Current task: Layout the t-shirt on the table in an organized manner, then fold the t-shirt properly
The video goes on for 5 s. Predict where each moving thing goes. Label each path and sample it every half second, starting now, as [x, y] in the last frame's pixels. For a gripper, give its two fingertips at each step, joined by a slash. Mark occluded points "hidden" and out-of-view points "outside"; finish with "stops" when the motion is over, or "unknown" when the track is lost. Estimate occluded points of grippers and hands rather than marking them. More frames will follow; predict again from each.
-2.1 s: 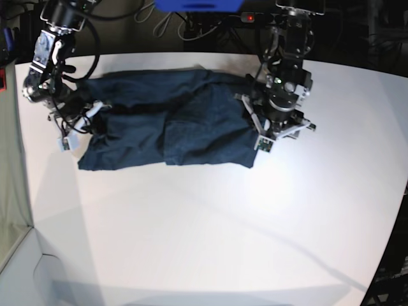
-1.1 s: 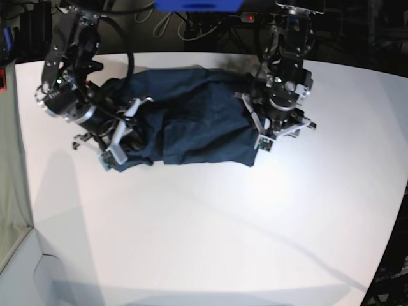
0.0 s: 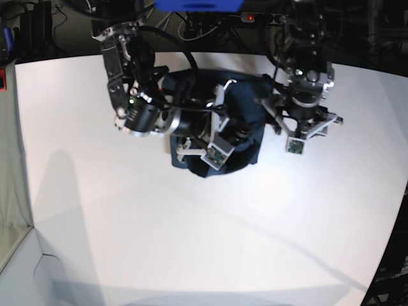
robot's left gripper: [301, 136]/[279, 131] [351, 121]/[330, 120] [360, 124]/[339, 123] [357, 125]/[337, 124] [359, 131]/[339, 130] [358, 119]/[338, 118] [369, 103]/[349, 103] [369, 99]/[349, 99] [316, 108]/[289, 112] [269, 105]/[242, 101] [256, 100]/[243, 99]
robot's right gripper: [247, 133]/[245, 135] [257, 126]/[254, 131] [237, 141]/[225, 158] [213, 118]/[206, 126] [236, 73]/[233, 81] [243, 132]/[238, 139] [261, 145]/[257, 150] [261, 178]/[257, 183] [201, 166]/[196, 171] [178, 163]/[173, 167] [178, 162]/[172, 167]

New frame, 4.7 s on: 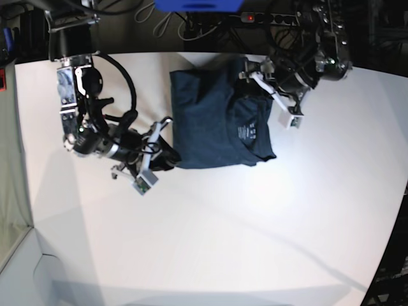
dark blue t-shirt: [221, 117] [221, 117] [221, 117] [221, 117] [221, 117] [221, 116] [230, 114] [241, 112] stops
robot's left gripper: [263, 97]/[238, 94] [257, 103]/[245, 102] [272, 113]/[272, 113] [272, 99]/[258, 97] [268, 101]/[255, 99] [271, 101]/[258, 100] [269, 104]/[268, 104] [295, 112]/[294, 112] [318, 125]/[297, 127] [306, 139]/[286, 142] [293, 128]/[265, 130]
robot's right gripper: [178, 162]/[173, 167] [178, 162]/[172, 167] [172, 162]/[167, 167] [172, 162]/[167, 166] [173, 156]/[167, 161] [172, 152]/[167, 157] [172, 151]/[167, 156] [172, 148]/[167, 153] [172, 148]/[167, 153] [166, 148]/[161, 153] [167, 148]/[162, 153]

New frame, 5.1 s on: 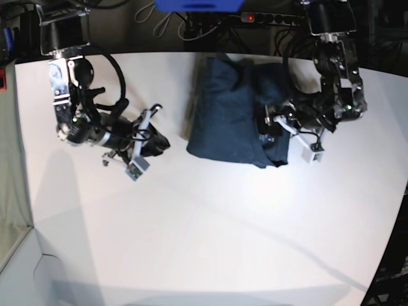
dark blue t-shirt: [242, 112] [235, 113] [214, 136] [189, 147] [175, 152] [175, 154] [175, 154] [175, 154] [177, 150] stops
robot's left gripper: [288, 128]/[259, 130] [261, 133]/[255, 133] [238, 154]/[234, 151] [169, 172]/[168, 167] [167, 186]/[166, 169] [174, 250]/[162, 217] [305, 220]/[278, 199] [389, 138]/[360, 128] [403, 109]/[373, 100] [401, 111]/[371, 103] [391, 105]/[361, 98]
robot's right gripper: [167, 148]/[162, 153] [151, 149]/[145, 154] [70, 141]/[64, 143] [31, 105]/[24, 105] [32, 103]/[25, 104] [33, 102]/[27, 103] [74, 137]/[67, 139] [176, 151]/[169, 155] [208, 102]/[203, 105] [204, 96]/[199, 101] [159, 145]/[153, 148]

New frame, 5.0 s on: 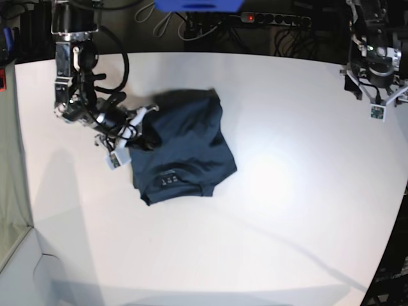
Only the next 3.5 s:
robot's left gripper: [391, 105]/[361, 98] [391, 104]/[361, 98] [372, 80]/[349, 77] [327, 40]/[313, 38] [291, 16]/[290, 16] [285, 10]/[285, 10] [272, 11]/[271, 11] [278, 25]/[278, 25]
robot's right gripper: [159, 145]/[153, 148] [154, 134]/[149, 137] [123, 106]/[119, 107] [107, 53]/[106, 53] [108, 38]/[107, 38] [132, 21]/[132, 20] [137, 13]/[136, 13] [95, 18]/[95, 18]

